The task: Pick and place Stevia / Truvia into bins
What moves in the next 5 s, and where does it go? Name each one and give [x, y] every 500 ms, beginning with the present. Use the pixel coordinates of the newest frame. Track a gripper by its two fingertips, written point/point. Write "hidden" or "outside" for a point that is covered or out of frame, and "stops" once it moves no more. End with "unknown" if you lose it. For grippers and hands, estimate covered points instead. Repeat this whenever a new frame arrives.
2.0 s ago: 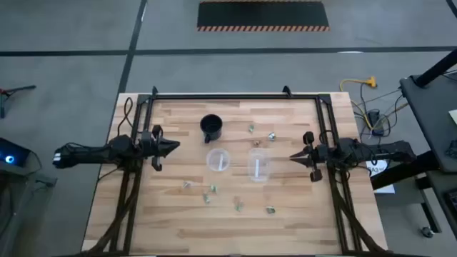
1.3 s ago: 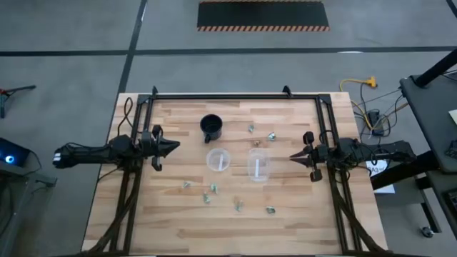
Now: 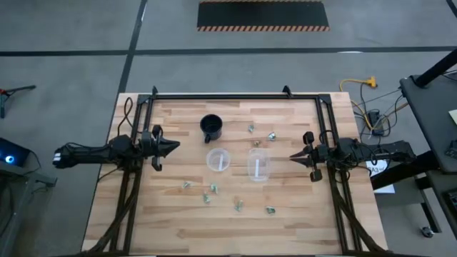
robot's left gripper: [181, 145]/[181, 145] [181, 145]/[181, 145] [181, 145]/[181, 145] [181, 145]/[181, 145] [172, 133]/[172, 133] [150, 115]/[150, 115] [158, 102]/[158, 102] [160, 83]/[160, 83] [178, 82]/[178, 82] stops
robot's right gripper: [290, 159]/[290, 157] [290, 159]/[290, 157] [290, 158]/[290, 157] [299, 149]/[298, 149] [333, 127]/[332, 126] [339, 116]/[338, 115] [362, 104]/[361, 103] [349, 86]/[349, 85] [336, 85]/[336, 85] [315, 97]/[315, 96] [290, 100]/[290, 99]

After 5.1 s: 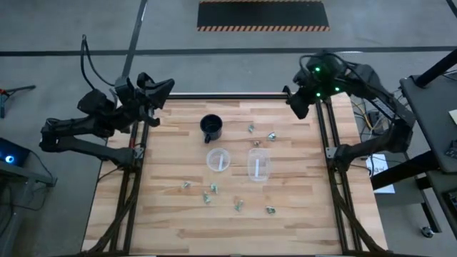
green and white sweetener packet: [271, 136] [271, 136] [271, 136] [271, 136] [271, 136] [271, 136] [271, 136] hidden hidden hidden [257, 137]
robot's right gripper: [286, 103]/[287, 102] [279, 113]/[279, 108] [275, 126]/[275, 113] [273, 135]/[273, 123] [270, 138]/[270, 126] [270, 141]/[271, 129] [272, 143]/[273, 130] [269, 142]/[270, 134] [269, 140]/[269, 139] [263, 135]/[263, 135] [258, 136]/[258, 136]

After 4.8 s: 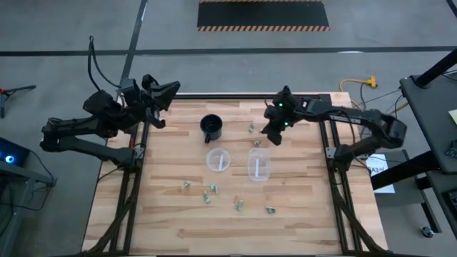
green and white sweetener packet: [261, 131] [254, 143] [254, 148] [255, 156] [255, 162] stops
robot's right gripper: [261, 132]/[261, 132] [254, 146]/[254, 146] [254, 151]/[254, 151] [258, 156]/[257, 152] [257, 148]/[259, 140] [260, 137]/[262, 130] [250, 129]/[251, 122] [250, 129]/[251, 122] [251, 133]/[252, 126] [252, 132]/[252, 127] [251, 131]/[251, 131]

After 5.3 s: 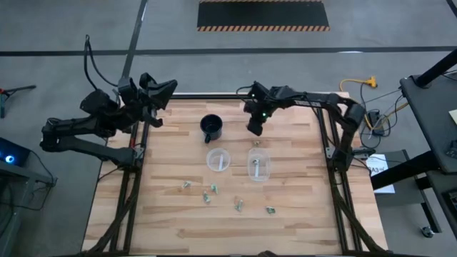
green and white sweetener packet: hidden [243, 126] [245, 142] [253, 153] [257, 153] [256, 156] [255, 165] [253, 175] stops
robot's left gripper: [176, 81]/[176, 81] [178, 83]/[178, 83] [181, 88]/[181, 88] stops
robot's right gripper: [247, 128]/[247, 128] [244, 128]/[244, 128] [246, 144]/[246, 144] [255, 155]/[255, 155] [257, 156]/[258, 155] [257, 154]/[257, 153] [261, 156]/[262, 151] [266, 144]/[267, 139] [265, 146]/[266, 140] [257, 144]/[258, 138] [254, 143]/[254, 138]

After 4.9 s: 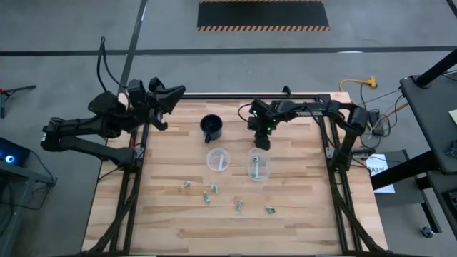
green and white sweetener packet: hidden hidden [256, 143] [256, 143] [256, 143] hidden hidden [248, 133] [247, 132] [248, 133] [252, 139]
robot's right gripper: [254, 143]/[254, 138] [258, 146]/[258, 142] [257, 146]/[257, 141] [257, 148]/[257, 143] [255, 146]/[255, 142] [252, 145]/[253, 141] [256, 143]/[256, 142] [253, 140]/[253, 140] [246, 130]/[246, 130] [250, 138]/[250, 138] [252, 147]/[252, 147]

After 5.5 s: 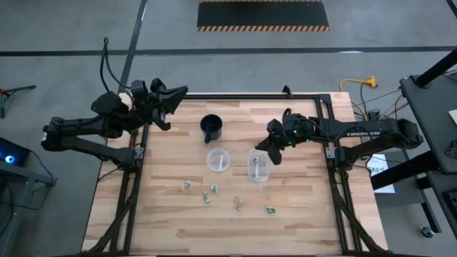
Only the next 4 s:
green and white sweetener packet: [255, 146] [259, 150] [260, 160] [261, 172] stops
robot's right gripper: [256, 147]/[256, 147] [260, 152]/[260, 151] [260, 155]/[261, 149] [266, 176]/[264, 169] [279, 193]/[276, 186] [282, 201]/[279, 194] [277, 211]/[274, 205] [270, 216]/[267, 209] [273, 211]/[271, 205]

